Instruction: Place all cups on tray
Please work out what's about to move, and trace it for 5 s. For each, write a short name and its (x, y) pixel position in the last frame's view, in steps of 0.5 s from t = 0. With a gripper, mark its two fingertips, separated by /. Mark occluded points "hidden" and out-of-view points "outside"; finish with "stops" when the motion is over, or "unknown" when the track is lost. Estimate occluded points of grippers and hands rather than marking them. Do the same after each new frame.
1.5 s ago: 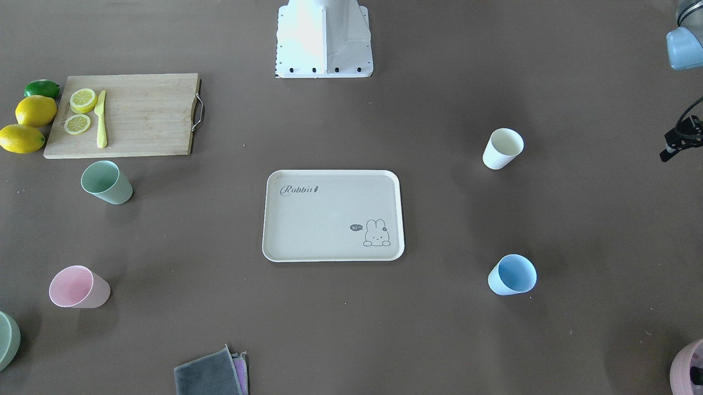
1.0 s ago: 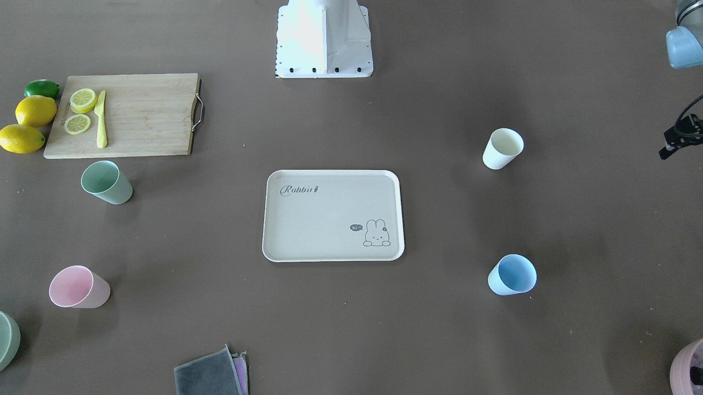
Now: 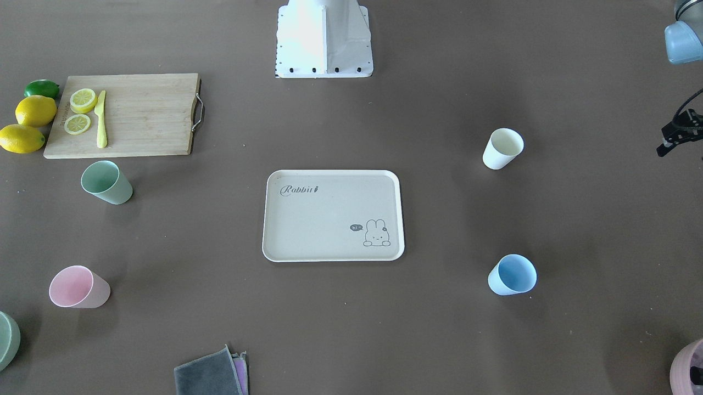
green cup: (107, 182) (107, 182) (107, 182) (107, 182) (107, 182) (107, 182) (107, 182) (107, 182) (107, 182) (132, 182) (164, 183)
robot's right gripper: outside outside outside outside outside (23, 168)/outside (73, 165)/(31, 180) (86, 173)/(46, 186) (98, 178)/(62, 189) (99, 183)/(77, 189) (109, 186)/(108, 187)

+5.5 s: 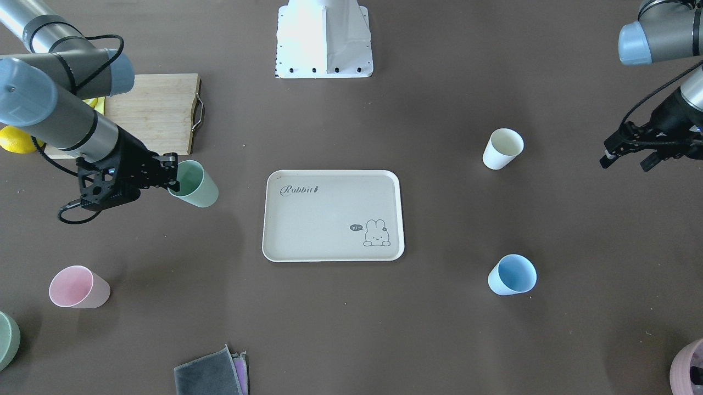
green cup: (193, 183) (240, 181) (283, 179) stops
cream cup: (503, 148) (503, 148) (503, 148) (503, 148) (503, 148) (503, 148) (486, 144) (457, 147) (420, 161) (384, 178) (355, 192)
robot's left gripper: (643, 169)/(605, 166) (596, 172)/(558, 170) (560, 166)/(523, 163) (542, 149)/(506, 144) (537, 144)/(504, 140) (529, 150)/(508, 148) (508, 146)/(507, 146) (467, 150)/(466, 150) (407, 172)/(406, 172) (375, 185)/(374, 185) (370, 192)/(366, 192)
robot's right gripper: (178, 188)/(176, 188) (254, 179)/(253, 179) (270, 181)/(266, 181) (278, 180)/(248, 186) (277, 180)/(239, 187) (273, 181)/(234, 188) (245, 190)/(205, 195) (164, 214)/(121, 219) (98, 234)/(52, 239) (76, 250)/(30, 253) (74, 259)/(28, 260)

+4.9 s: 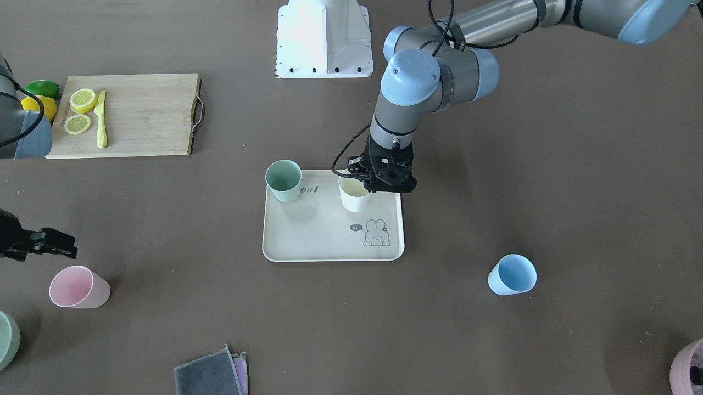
pink cup: (79, 287) (79, 287) (79, 287) (100, 281) (139, 270) (178, 258) (227, 242) (264, 230) (277, 229) (283, 228) (283, 228)
blue cup: (512, 275) (512, 275) (512, 275) (512, 275) (512, 275) (512, 275) (512, 275) (489, 269) (437, 255) (405, 244) (391, 236)
robot's left gripper: (370, 192)/(367, 192) (387, 186)/(358, 183) (418, 183)/(377, 179) (489, 200)/(445, 193) (581, 227)/(534, 223) (589, 268)/(544, 267) (562, 276)/(521, 275) (524, 279)/(516, 279) (456, 264)/(455, 264) (408, 239)/(407, 239) (396, 228)/(386, 228)
robot's right gripper: (74, 257)/(27, 258) (74, 274)/(30, 271) (78, 280)/(40, 276) (74, 277)/(66, 276) (94, 276)/(91, 276) (165, 258)/(163, 257) (223, 237)/(222, 237) (258, 224)/(256, 223) (272, 219)/(262, 219) (281, 219)/(242, 217) (265, 225)/(224, 223)

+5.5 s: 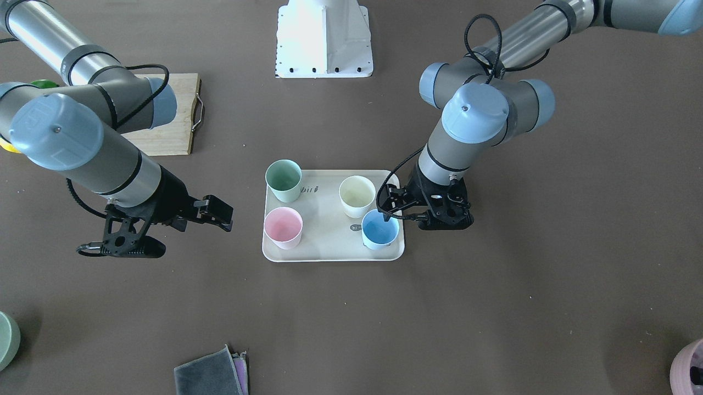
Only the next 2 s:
robot's left gripper: (426, 218)/(387, 218) (541, 199)/(497, 192) (678, 180)/(631, 172) outside/(693, 161) outside
robot's right gripper: (229, 227)/(187, 228) (121, 244)/(76, 249) (14, 234)/outside outside outside

